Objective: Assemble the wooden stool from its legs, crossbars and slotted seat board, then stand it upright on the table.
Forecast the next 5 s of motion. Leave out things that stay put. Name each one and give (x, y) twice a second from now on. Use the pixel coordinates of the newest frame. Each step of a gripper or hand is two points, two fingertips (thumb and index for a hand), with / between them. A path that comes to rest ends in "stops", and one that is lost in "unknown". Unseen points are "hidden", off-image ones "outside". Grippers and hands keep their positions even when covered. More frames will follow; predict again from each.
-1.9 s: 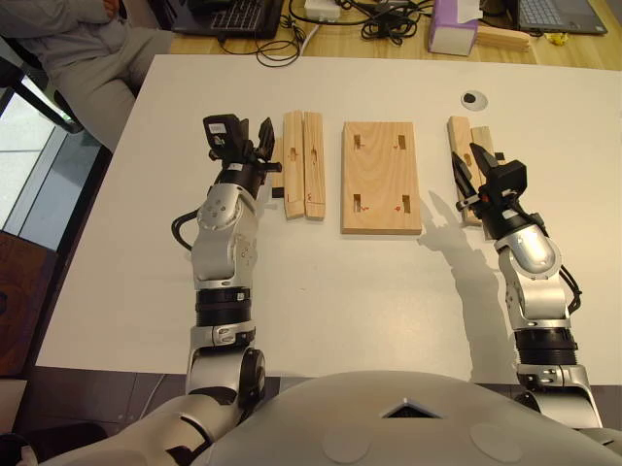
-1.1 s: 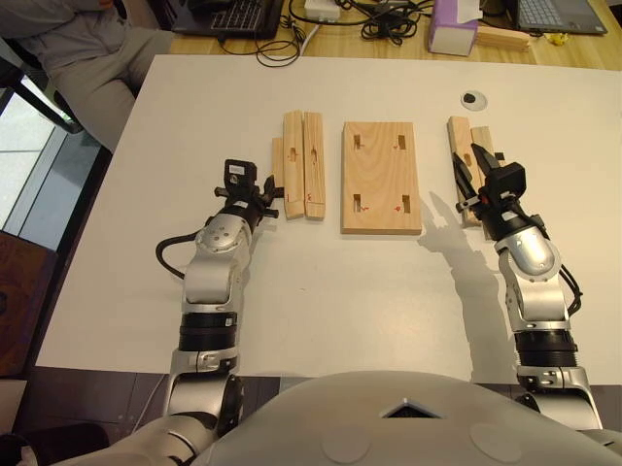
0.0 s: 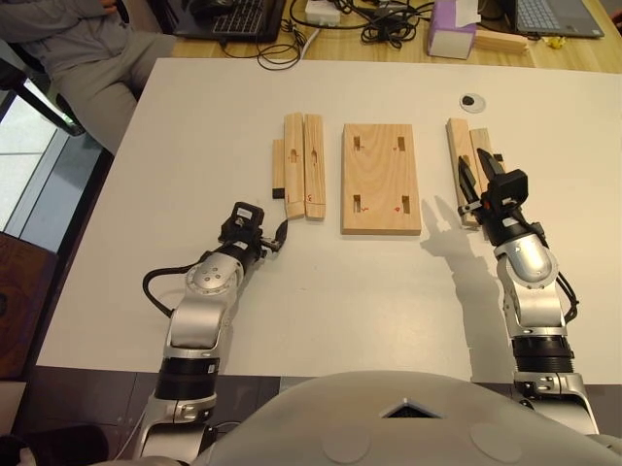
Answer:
wooden crossbar with black tape: (278, 169) (279, 170) (281, 170) (281, 170) (274, 171) (268, 167) (271, 156) (271, 145) (271, 115) (336, 42) (350, 27)
wooden leg marked 1: (294, 165) (302, 163) (309, 159) (311, 156) stops
wooden leg marked 3: (315, 166) (326, 163) (333, 161) stops
left gripper: (253, 214)/(287, 220) (268, 203)/(302, 209) (275, 192)/(309, 196) (273, 183)/(300, 184) (266, 181)/(284, 182) (256, 180)/(273, 181) (259, 171)/(276, 171) (260, 162)/(278, 162) (259, 135)/(279, 136) (314, 56)/(337, 70) (327, 38)/(352, 55)
right gripper: (460, 156)/(478, 148) (462, 151)/(481, 143) (462, 144)/(481, 136) (460, 137)/(479, 129) (461, 129)/(481, 122) (466, 118)/(486, 111) (468, 110)/(488, 103) (468, 110)/(488, 103) (473, 97)/(493, 90) (397, 8)/(413, 5) (394, 0)/(413, 0)
human hand: (114, 4)/(109, 14) (116, 4)/(111, 15) (117, 6)/(113, 16) (118, 8)/(113, 18) (116, 8)/(111, 19) (118, 7)/(113, 19) (130, 6)/(126, 20) (138, 1)/(133, 11) (134, 0)/(129, 8) (126, 0)/(121, 6) (124, 3)/(120, 16)

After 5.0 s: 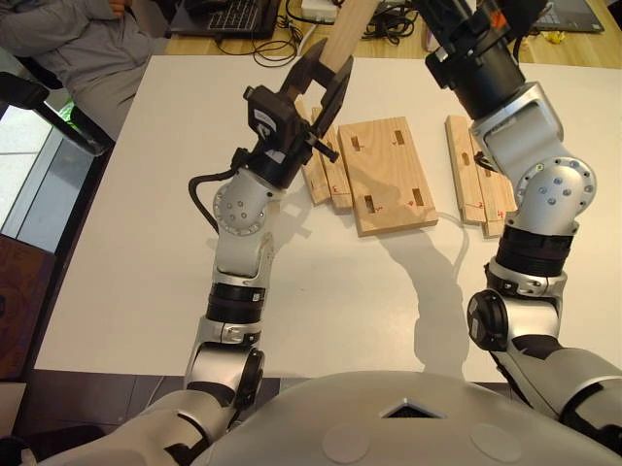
wooden crossbar with black tape: (350, 27) (358, 32) (369, 13) (459, 55) (501, 122) (484, 127) (482, 130) (483, 132) stops
left gripper: (327, 38)/(352, 55) (334, 45)/(360, 63) (309, 21)/(346, 51) (239, 27)/(286, 45) (218, 40)/(265, 51) (221, 42)/(269, 53) (222, 42)/(271, 52) (222, 41)/(272, 51) (222, 40)/(272, 51) (221, 42)/(270, 53) (219, 50)/(266, 59)
right gripper: (394, 0)/(413, 0) (384, 0)/(400, 0) (408, 0)/(425, 0) (483, 33)/(500, 35) (504, 94)/(521, 97) (491, 99)/(506, 102) (489, 103)/(504, 106) (489, 107)/(505, 110) (484, 115)/(500, 118) (481, 116)/(508, 116) (526, 8)/(591, 8)
human hand: (124, 3)/(120, 16) (117, 6)/(111, 18) (114, 4)/(105, 18) (106, 10)/(112, 16) (101, 16)/(119, 15) (116, 18)/(132, 15) outside outside outside outside outside

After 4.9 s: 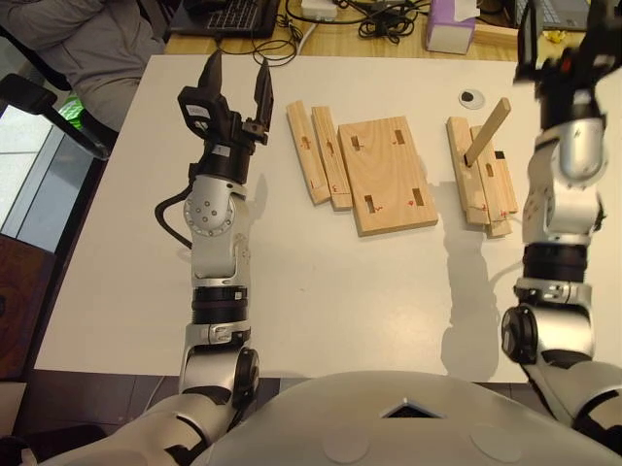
wooden crossbar with black tape: (487, 132) (484, 134) (484, 133) (499, 139) (521, 154) (521, 155) (521, 155) (513, 154) (508, 122) (500, 43) (419, 2)
wooden leg marked 2: (467, 171) (467, 172) (467, 171) (473, 168) (479, 166) (479, 164) (479, 164) (473, 163) (465, 138) (455, 79) (402, 49)
left gripper: (219, 49)/(266, 59) (219, 52)/(266, 60) (219, 55)/(265, 62) (220, 58)/(264, 64) (220, 64)/(264, 70) (225, 75)/(268, 81) (232, 76)/(274, 84) (232, 77)/(275, 84) (235, 63)/(278, 71) (265, 33)/(305, 38) (320, 11)/(348, 10)
right gripper: (532, 0)/(599, 0) (504, 40)/(560, 39) (487, 64)/(537, 63) outside (439, 121)/(486, 113) (448, 170)/(494, 163) (465, 189)/(508, 188) (461, 192)/(493, 190) (464, 176)/(481, 173) (469, 137)/(486, 125) (450, 111)/(460, 81)

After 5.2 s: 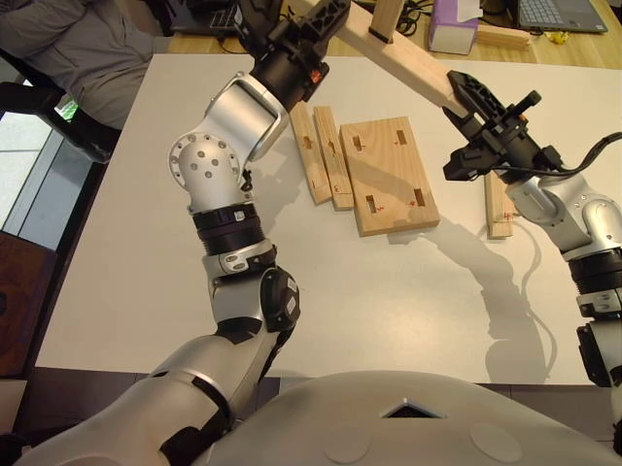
wooden crossbar with black tape: (391, 0) (388, 3) (397, 8) (383, 15) (370, 21) (357, 28) (345, 39) (353, 80) (357, 99) stops
slotted wooden seat board: (389, 176) (389, 176) (389, 176) (387, 172) (386, 169) (384, 166) (382, 151) stops
wooden leg marked 2: (381, 48) (376, 53) (377, 56) (352, 59) (327, 62) (301, 65) (287, 70) (296, 97) (302, 111) stops
left gripper: (323, 0)/(349, 0) (304, 0)/(325, 0) (308, 0)/(325, 0) (288, 2)/(304, 0) (267, 4)/(283, 0) (247, 6)/(262, 0) (237, 15)/(252, 6) (256, 49)/(271, 41) (266, 64)/(281, 58) stops
right gripper: (442, 107)/(449, 72) (436, 116)/(442, 81) (440, 131)/(446, 81) (422, 163)/(427, 127) (405, 196)/(409, 174) (387, 228)/(390, 220) (350, 199)/(352, 194) (382, 228)/(385, 224) (402, 246)/(405, 242) stops

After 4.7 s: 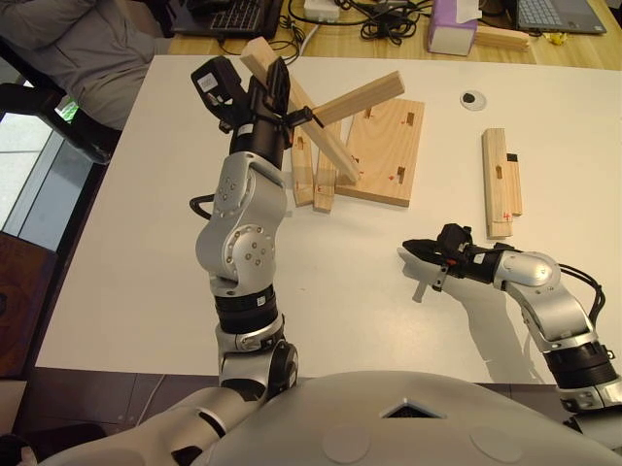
wooden crossbar with black tape: (357, 99) (357, 99) (357, 99) (357, 99) (357, 99) (357, 99) (360, 94) (378, 69) (382, 83) (383, 110) (389, 122)
wooden leg marked 2: (301, 111) (301, 111) (301, 111) (301, 111) (301, 111) (301, 111) (305, 105) (322, 75) (327, 80) (330, 99) (338, 108)
left gripper: (265, 64)/(281, 57) (265, 64)/(281, 57) (265, 64)/(281, 57) (265, 64)/(281, 57) (265, 64)/(281, 57) (265, 64)/(281, 57) (269, 56)/(285, 50) (285, 18)/(306, 16) (297, 22)/(320, 20) (307, 47)/(329, 44) (318, 60)/(341, 58)
right gripper: (402, 246)/(405, 242) (403, 245)/(406, 241) (403, 245)/(406, 241) (403, 245)/(406, 241) (403, 245)/(406, 241) (403, 245)/(406, 241) (412, 233)/(415, 229) (454, 175)/(459, 171) (477, 146)/(482, 142) (476, 147)/(482, 143) (473, 150)/(479, 146)

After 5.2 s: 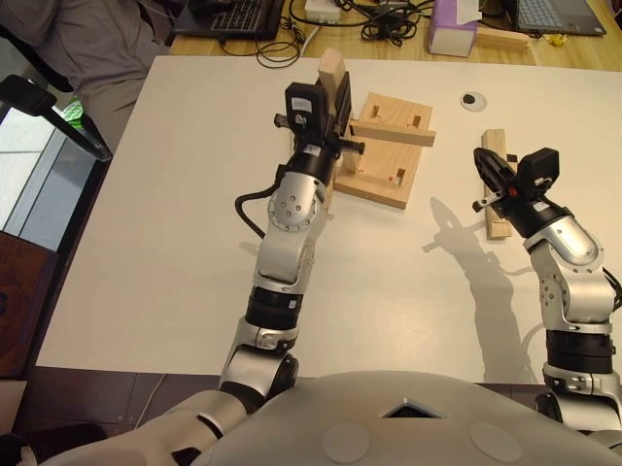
left gripper: (325, 72)/(348, 71) (320, 68)/(351, 69) (263, 22)/(322, 26) (119, 17)/(175, 17) (205, 104)/(255, 103) (253, 152)/(299, 151) (266, 168)/(310, 168) (277, 176)/(320, 178) (269, 176)/(303, 177) (276, 176)/(296, 177) (276, 177)/(296, 177)
right gripper: (474, 151)/(479, 148) (478, 150)/(484, 147) (479, 159)/(484, 156) (500, 168)/(507, 165) (542, 167)/(555, 165) (551, 159)/(566, 156) (540, 158)/(555, 155) (532, 161)/(546, 158) (533, 152)/(547, 149) (534, 147)/(548, 142) (536, 134)/(552, 130)

